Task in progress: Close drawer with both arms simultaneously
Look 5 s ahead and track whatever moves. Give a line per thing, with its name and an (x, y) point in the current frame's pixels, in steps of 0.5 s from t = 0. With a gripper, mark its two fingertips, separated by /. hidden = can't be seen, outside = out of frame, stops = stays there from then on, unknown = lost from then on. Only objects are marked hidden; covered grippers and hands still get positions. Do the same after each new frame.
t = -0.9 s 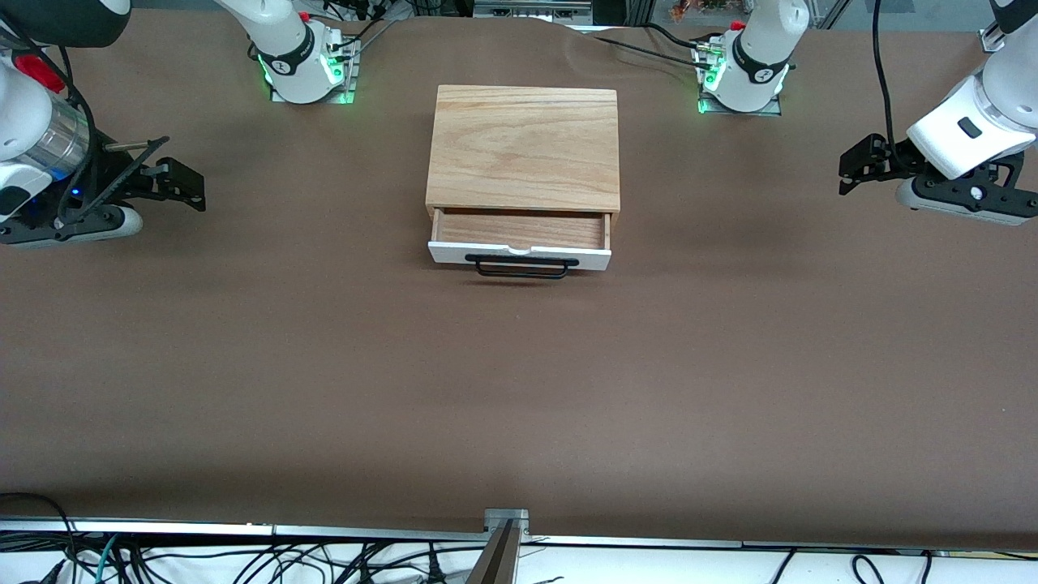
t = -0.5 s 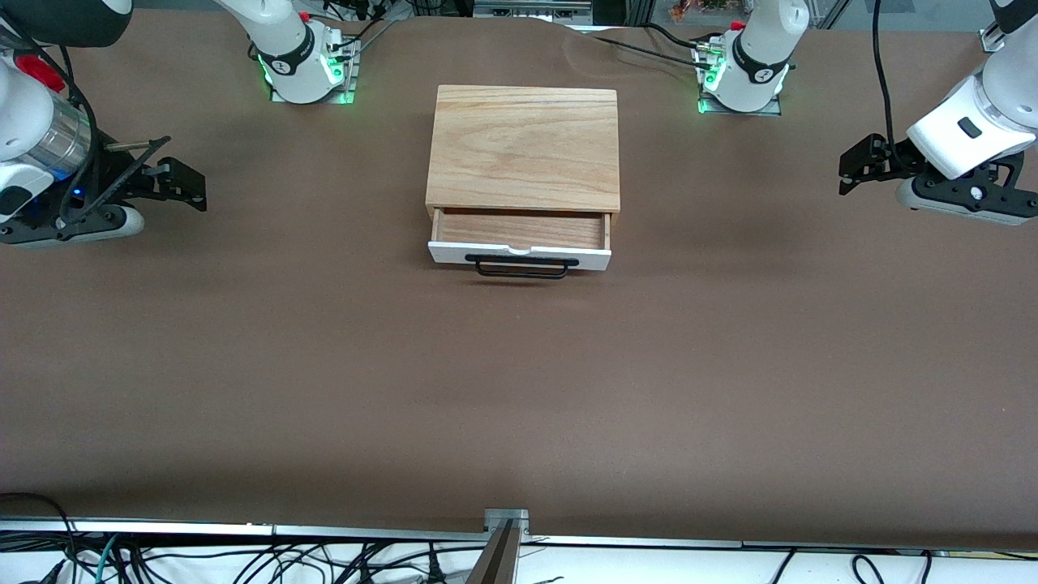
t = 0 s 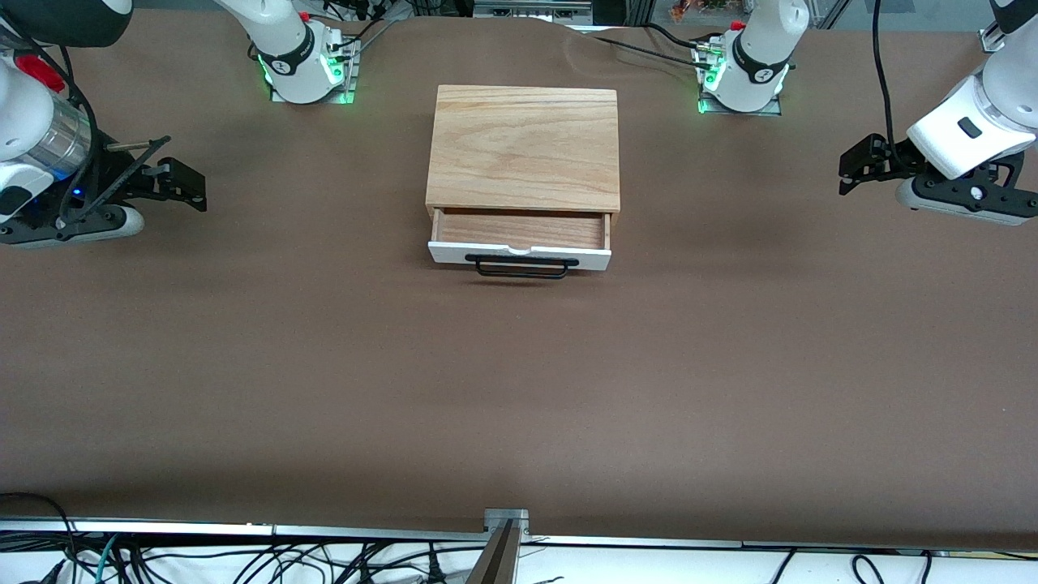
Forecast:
robot's left gripper: (842, 189)/(907, 202) (842, 189)/(907, 202) (842, 189)/(907, 202) (843, 190)/(908, 203) (841, 190)/(907, 203) (752, 196)/(806, 217) (615, 269)/(659, 286) (554, 283)/(594, 297) (548, 276)/(587, 289) (552, 262)/(591, 275) (553, 250)/(591, 264)
robot's right gripper: (137, 215)/(202, 206) (137, 215)/(202, 206) (137, 215)/(202, 206) (137, 215)/(202, 206) (137, 215)/(202, 206) (190, 230)/(251, 217) (315, 285)/(360, 269) (398, 307)/(440, 290) (426, 297)/(468, 284) (432, 284)/(474, 271) (445, 269)/(486, 255)

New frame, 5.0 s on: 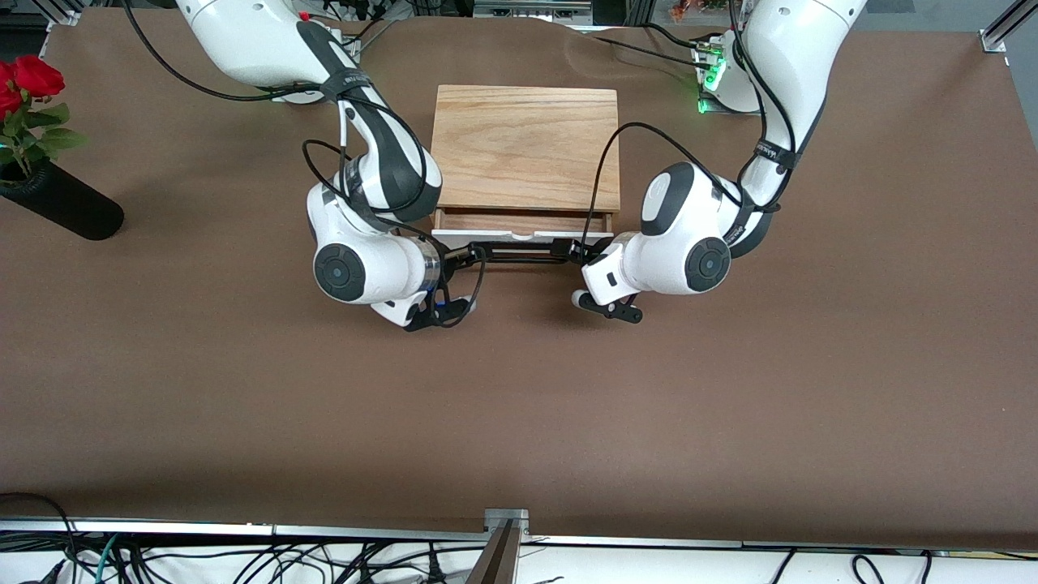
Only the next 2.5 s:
white-fronted wooden drawer with black handle: (522, 195) (524, 184) (524, 174) stops
robot's left gripper: (553, 250)/(591, 263) (554, 240)/(591, 253) (555, 223)/(592, 237) (587, 242)/(631, 263) (720, 261)/(780, 279) (815, 222)/(880, 230)
robot's right gripper: (445, 269)/(486, 254) (453, 250)/(492, 238) (450, 232)/(489, 219) (423, 249)/(464, 237) (324, 281)/(370, 274) (232, 264)/(290, 254)

